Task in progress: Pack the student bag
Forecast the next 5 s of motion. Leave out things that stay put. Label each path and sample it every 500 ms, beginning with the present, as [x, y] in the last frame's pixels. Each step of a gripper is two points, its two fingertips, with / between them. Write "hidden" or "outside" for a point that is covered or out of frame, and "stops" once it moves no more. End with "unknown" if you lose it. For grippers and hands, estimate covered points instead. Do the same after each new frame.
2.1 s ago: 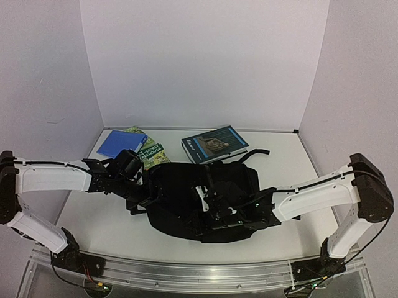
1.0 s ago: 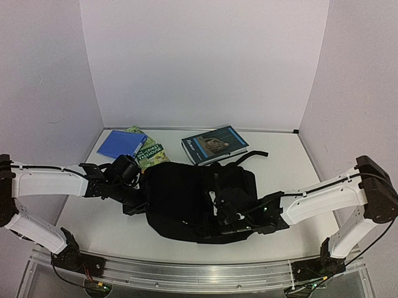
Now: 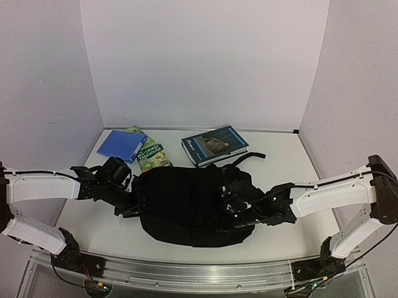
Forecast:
black backpack: [196, 205] [196, 205] [196, 205] [205, 207] [211, 208] [210, 208] stops
left gripper: [142, 206]/[141, 212] [139, 183]/[131, 198] [138, 190]/[135, 198] [148, 201]/[147, 204] [152, 206]/[151, 208] [148, 210]/[147, 213] [146, 213]/[145, 215] [146, 213]/[145, 215] [146, 212]/[145, 215] [145, 211]/[144, 213] [145, 207]/[144, 210]
right gripper: [210, 222]/[211, 228] [186, 196]/[189, 205] [158, 197]/[160, 204] [162, 205]/[164, 211] [166, 210]/[168, 215] [153, 213]/[155, 218] [143, 213]/[145, 218] [138, 209]/[140, 215] [140, 206]/[143, 211] [147, 203]/[149, 208] [143, 202]/[145, 207]

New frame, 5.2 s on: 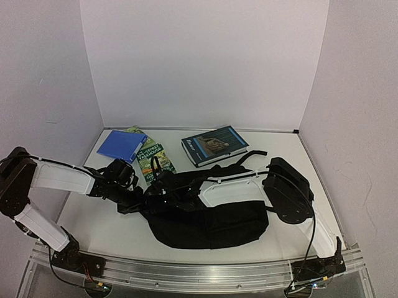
left gripper: [146, 206]/[144, 209] [146, 206]/[144, 209] [146, 206]/[145, 208] [146, 205]/[145, 208] [146, 204]/[145, 206] [146, 203]/[144, 206] [142, 201]/[141, 203] [141, 197]/[139, 200] [144, 185]/[142, 188] [161, 175]/[157, 182] [175, 179]/[169, 190]
right gripper: [142, 202]/[144, 207] [138, 202]/[141, 208] [140, 201]/[142, 207] [141, 200]/[144, 206] [141, 199]/[144, 205] [142, 200]/[144, 204] [183, 183]/[184, 187] [218, 172]/[219, 175] [230, 182]/[231, 185] [234, 179]/[237, 186] [233, 178]/[238, 188]

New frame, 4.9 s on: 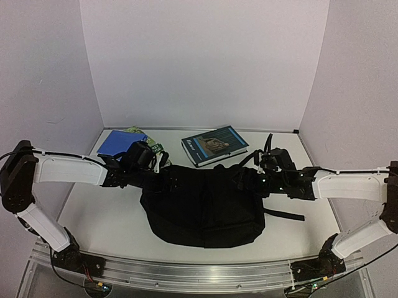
left gripper: [177, 179]/[172, 189] [168, 181]/[159, 194] [170, 183]/[164, 192] [178, 180]/[175, 185] [201, 183]/[200, 187] [209, 186]/[207, 190] [193, 190]/[184, 200] [165, 200]/[154, 208] [157, 205]/[149, 210] [148, 209]/[145, 213] [147, 206]/[144, 210]
right gripper: [234, 178]/[238, 188] [230, 178]/[237, 189] [228, 176]/[234, 186] [224, 172]/[231, 182] [224, 170]/[235, 184] [215, 179]/[223, 188] [216, 179]/[220, 185] [224, 179]/[226, 183] [232, 182]/[234, 186] [240, 186]/[242, 189] [243, 190]/[244, 193]

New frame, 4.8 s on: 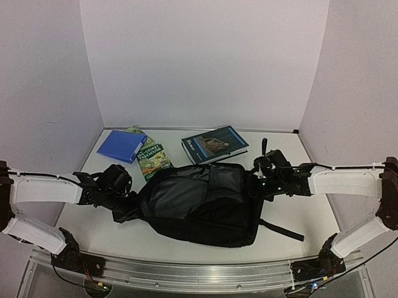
blue plastic-wrapped folder: [123, 146] [123, 146] [123, 146] [123, 146] [123, 146] [123, 146] [123, 146] [123, 146] [123, 146] [123, 145] [131, 124]
left gripper: [143, 212]/[142, 215] [160, 181]/[151, 191] [192, 200]/[183, 208] [219, 221]/[209, 226] [221, 222]/[209, 224] [196, 176]/[179, 182] [144, 147]/[132, 162] [134, 152]/[128, 166] [134, 151]/[131, 164] [133, 155]/[132, 158] [131, 139]/[130, 142]
right gripper: [245, 188]/[246, 191] [243, 189]/[244, 192] [244, 188]/[245, 191] [244, 188]/[246, 192] [239, 185]/[245, 191] [235, 168]/[248, 178] [236, 164]/[249, 176] [239, 160]/[250, 173] [239, 156]/[249, 172] [238, 154]/[249, 172] [237, 152]/[248, 172]

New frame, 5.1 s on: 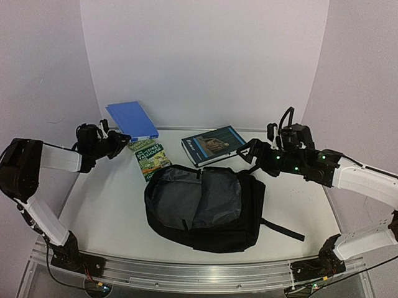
blue plastic-wrapped folder: [132, 122] [171, 129] [185, 152] [191, 161] [195, 169] [201, 173] [200, 170] [205, 150] [203, 146] [201, 146] [199, 145]
left gripper: [131, 137]/[129, 140] [151, 145]/[149, 147] [155, 155]/[153, 157] [157, 160]/[155, 161] [155, 163]/[154, 165] [154, 165]/[152, 167] [154, 161]/[152, 165] [159, 152]/[155, 162] [163, 149]/[159, 157] [167, 147]/[163, 151] [171, 145]/[167, 145]
right gripper: [236, 151]/[248, 172] [220, 138]/[235, 145] [212, 149]/[227, 157] [212, 154]/[227, 164] [219, 153]/[227, 156] [221, 155]/[225, 155] [222, 157]/[224, 156] [227, 140]/[229, 141] [229, 137]/[234, 144] [230, 137]/[238, 150] [231, 137]/[243, 156]

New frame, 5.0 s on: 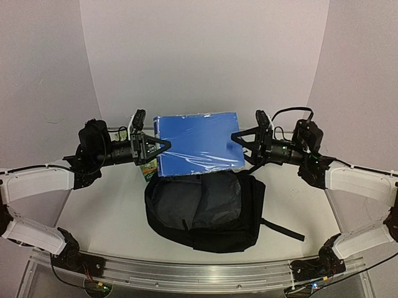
black backpack: [204, 207] [204, 207] [205, 207] [213, 204] [218, 203] [224, 202] [224, 202] [218, 204] stops
blue plastic-wrapped folder: [199, 145] [182, 154] [167, 165] [168, 180] [173, 185] [181, 180] [185, 177] [192, 182] [206, 191] [217, 195] [218, 198]
left gripper: [171, 145]/[167, 145] [158, 153]/[155, 154] [146, 161]/[145, 163] [149, 173]/[148, 175] [155, 177]/[153, 179] [162, 172]/[161, 174] [165, 169]/[164, 171] [175, 173]/[174, 175] [189, 183]/[187, 185] [200, 185]/[197, 191] [203, 185]/[200, 196]
right gripper: [231, 137]/[243, 156] [229, 167]/[239, 178] [229, 190]/[236, 195] [233, 173]/[236, 177] [233, 164]/[235, 167] [232, 153]/[234, 156] [227, 151]/[229, 155] [219, 150]/[221, 154] [214, 150]/[216, 153] stops

